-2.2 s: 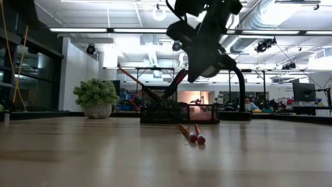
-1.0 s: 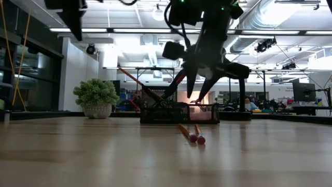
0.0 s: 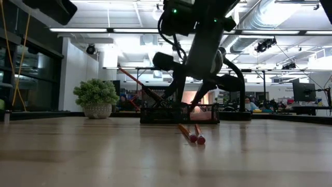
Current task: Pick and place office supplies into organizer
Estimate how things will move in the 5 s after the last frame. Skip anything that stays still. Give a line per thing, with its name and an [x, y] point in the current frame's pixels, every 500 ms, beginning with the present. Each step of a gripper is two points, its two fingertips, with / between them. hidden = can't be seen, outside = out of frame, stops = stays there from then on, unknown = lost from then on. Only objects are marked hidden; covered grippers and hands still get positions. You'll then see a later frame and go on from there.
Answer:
orange pencil with eraser: [187, 132] [187, 132] [187, 132] [187, 132] [187, 132] [187, 132] [186, 132] [184, 132] [181, 132] [174, 132] [163, 132]
robot's left gripper: [67, 15]/[67, 15] [75, 33]/[75, 33] [75, 36]/[74, 36] [73, 38]/[73, 38] [70, 43]/[69, 43] stops
robot's right gripper: [177, 109]/[187, 112] [187, 114]/[197, 116] [179, 103]/[191, 104] [191, 121]/[209, 119] [194, 125]/[211, 123] [193, 127]/[210, 124] [195, 126]/[211, 124] [195, 131]/[211, 128] [199, 135]/[217, 132] [190, 143]/[205, 142] [193, 146]/[207, 144]

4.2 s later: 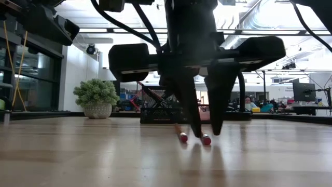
orange pencil with eraser: [181, 132] [170, 132] [159, 132] [148, 132] stops
orange pencil with eraser: [202, 134] [200, 134] [198, 134] [196, 135] [198, 135] [196, 135] [196, 135] [194, 135] [192, 136] [190, 136] [185, 134]
robot's right gripper: [200, 135]/[215, 133] [190, 145]/[206, 143] [199, 147]/[206, 146] [209, 141]/[212, 141] [211, 134]/[212, 134] [205, 132]/[213, 131] [207, 128]/[225, 126] [201, 137]/[213, 135] [194, 137]/[207, 136] [194, 146]/[206, 145] [194, 145]/[195, 145]

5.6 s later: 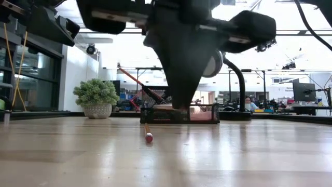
orange pencil with eraser: [148, 132] [148, 132] [148, 132] [148, 132] [148, 132] [148, 132] [171, 132] [196, 132] [219, 132] [242, 132] [242, 132]
orange pencil with eraser: [168, 108] [162, 80] [157, 74] [159, 75] [160, 76] [161, 78] [137, 108] [124, 123] stops
robot's left gripper: [73, 44]/[73, 44] [74, 46]/[74, 46] [74, 46]/[74, 46] [74, 46]/[74, 46] [74, 46]/[74, 46] [78, 27]/[77, 27] [96, 39]/[96, 39] [82, 83]/[82, 83] [66, 88]/[65, 88] [61, 90]/[60, 90] [74, 84]/[74, 84]
robot's right gripper: [183, 110]/[183, 110] [178, 72]/[178, 72] [170, 72]/[170, 72] [177, 53]/[177, 53] [176, 53]/[176, 53] [175, 52]/[175, 52] [170, 51]/[170, 51] [177, 51]/[177, 51] [191, 69]/[191, 69] [221, 75]/[221, 75] [271, 64]/[272, 64]

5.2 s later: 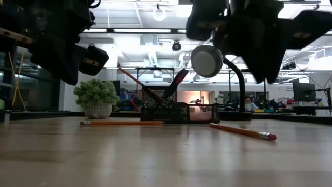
robot's right gripper: [262, 82]/[270, 83] [235, 82]/[249, 87] [246, 64]/[247, 65] [254, 88]/[267, 90] [247, 115]/[257, 116] [251, 124]/[262, 125] [260, 133]/[272, 133] [274, 143]/[287, 143] [269, 144]/[281, 144] [265, 141]/[277, 141] [255, 131]/[267, 131]

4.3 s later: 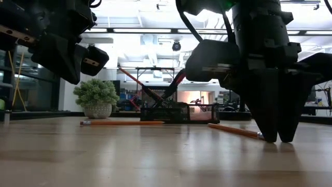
orange pencil with eraser: [241, 132] [240, 132] [239, 132] [239, 132] [239, 132] [238, 132] [229, 132] stops
robot's left gripper: [77, 82]/[76, 82] [79, 83]/[78, 83] [80, 82]/[80, 82] [81, 82]/[80, 82] [82, 81]/[81, 81] [83, 82]/[83, 82] [85, 81]/[84, 80] stops
robot's right gripper: [267, 144]/[280, 144] [253, 131]/[265, 131] [259, 132]/[271, 131] [258, 132]/[270, 132] [261, 142]/[271, 142] [270, 142]/[271, 142] [261, 123]/[261, 123] [265, 123]/[268, 123] [240, 123]/[255, 123] [246, 134]/[262, 134] [245, 134]/[261, 134]

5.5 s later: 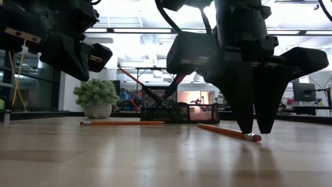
orange pencil with eraser: [229, 132] [229, 132] [228, 132] [224, 129] [208, 100] [184, 70] [170, 34] [160, 1] hidden hidden hidden
robot's left gripper: [87, 80]/[86, 79] [87, 80]/[86, 80] [87, 80]/[86, 80] [88, 80]/[87, 80] [89, 80]/[88, 80] [101, 74]/[101, 73] [129, 29]/[129, 28] outside outside outside outside
robot's right gripper: [247, 134]/[263, 134] [251, 144]/[267, 144] [259, 144]/[260, 144] [255, 142]/[256, 142] [241, 101]/[241, 101] [211, 74]/[211, 74] [187, 40]/[187, 40] [170, 7]/[170, 7] outside outside outside

